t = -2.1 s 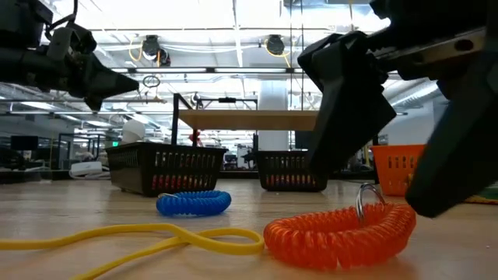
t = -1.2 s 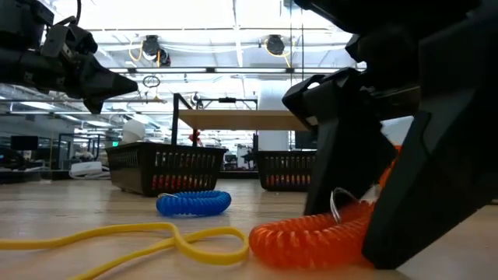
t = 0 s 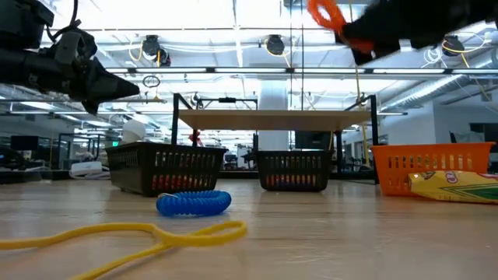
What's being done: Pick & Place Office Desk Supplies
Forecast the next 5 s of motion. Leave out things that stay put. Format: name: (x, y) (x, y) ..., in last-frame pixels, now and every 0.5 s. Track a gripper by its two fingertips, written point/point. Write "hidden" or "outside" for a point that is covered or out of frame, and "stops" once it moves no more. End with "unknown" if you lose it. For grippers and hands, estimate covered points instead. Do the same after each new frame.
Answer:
orange coil keychain: (339, 22) (345, 30) (352, 34) (363, 35) (374, 35) (379, 40) (374, 50) (360, 59) (335, 61) (312, 104) (300, 131)
robot's left gripper: (139, 91)/(139, 89) (140, 86)/(140, 85) (139, 96)/(139, 96) (141, 82)/(141, 82) (141, 80)/(141, 80) (141, 73)/(141, 73) stops
robot's right gripper: (334, 34)/(330, 37) (331, 44)/(328, 46) (345, 41)/(344, 43) (359, 37)/(357, 39) (376, 43)/(375, 45) (375, 59)/(373, 61) (373, 63)/(371, 65) (357, 53)/(356, 55) (332, 65)/(332, 67) (306, 112)/(306, 113) (297, 143)/(297, 143)

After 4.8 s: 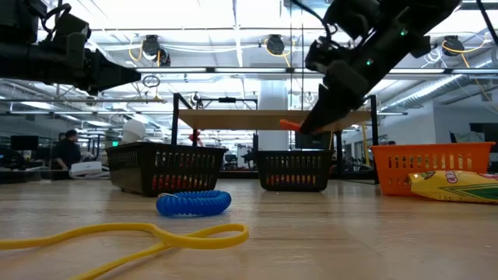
orange coil keychain: (300, 128) (300, 137) (296, 138) (292, 171) (291, 179) stops
robot's left gripper: (141, 77)/(141, 76) (141, 77)/(141, 76) (141, 77)/(141, 76) (141, 77)/(141, 76) (141, 83)/(141, 83) (141, 83)/(141, 83) (141, 83)/(141, 83) (141, 84)/(141, 83) (140, 90)/(140, 89) stops
robot's right gripper: (297, 133)/(298, 134) (294, 144)/(295, 144) (291, 141)/(293, 142) (285, 129)/(289, 133) (312, 13)/(310, 23) outside (384, 18)/(384, 18) (383, 52)/(383, 52) (381, 65)/(381, 65) (380, 74)/(380, 74) (378, 87)/(378, 87)

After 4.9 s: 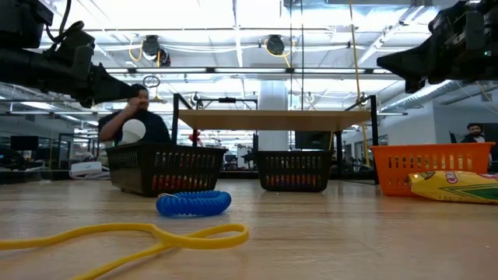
orange plastic basket: (432, 170) (432, 170) (432, 170) (432, 170) (432, 170) (432, 170) (433, 170) (434, 170) (433, 170) (423, 170) (420, 170)
robot's left gripper: (139, 93)/(139, 92) (139, 93)/(139, 92) (138, 96)/(139, 96) (138, 99)/(138, 99) (138, 99)/(138, 99) (138, 99)/(138, 99) (138, 99)/(138, 99) (138, 99)/(138, 99) (137, 103)/(137, 103) stops
robot's right gripper: (379, 81)/(379, 81) (378, 90)/(378, 90) (370, 77)/(370, 77) (365, 72)/(365, 72) (379, 82)/(379, 82) (420, 86)/(412, 100) (475, 116)/(461, 139) outside outside outside/(483, 204) outside

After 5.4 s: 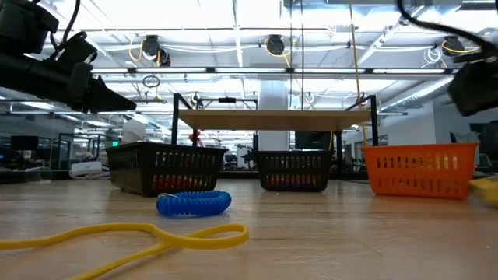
yellow crayon box: (492, 191) hidden hidden hidden hidden hidden (403, 6) (402, 9) (400, 12) (399, 15) (390, 12)
robot's right gripper: outside (451, 4)/(435, 21) outside outside outside/(383, 6) (400, 16)/(394, 22) (395, 37)/(390, 42) (395, 40)/(389, 45) (395, 41)/(389, 46) (394, 46)/(389, 51) (392, 21)/(387, 27)

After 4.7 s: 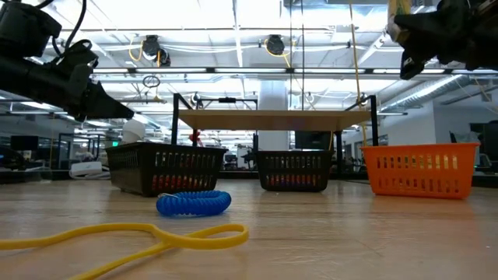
yellow crayon box: (399, 16) (384, 9) (383, 42) (402, 98) (411, 133) (417, 149) stops
robot's right gripper: (394, 46)/(389, 51) (380, 19)/(376, 25) (387, 42)/(384, 48) (412, 110)/(412, 113) (422, 155)/(423, 156) (438, 156)/(434, 159) (398, 71)/(392, 85) (378, 6)/(375, 12) (394, 36)/(394, 36) (393, 46)/(392, 46) (402, 32)/(401, 32)

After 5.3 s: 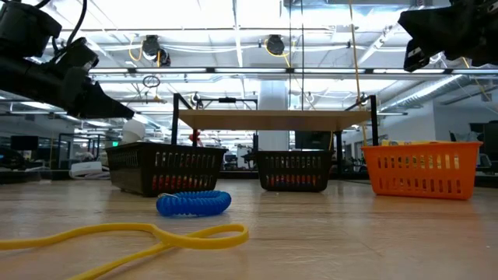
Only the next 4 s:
yellow rubber band: (122, 246) (122, 246) (122, 246) (122, 246) (122, 246) (122, 246) (122, 246) (119, 246) (152, 90)
robot's left gripper: (134, 114)/(134, 113) (140, 65)/(140, 65) (164, 14)/(164, 14) (157, 27)/(157, 27) (142, 82)/(126, 60) (60, 164)/outside (55, 219)/outside (27, 235)/outside (113, 11)/(113, 10)
robot's right gripper: (401, 30)/(401, 31) (399, 40)/(399, 40) (395, 44)/(395, 44) (384, 54)/(384, 54) (384, 56)/(384, 56) (384, 68)/(384, 68) (384, 73)/(384, 73) stops

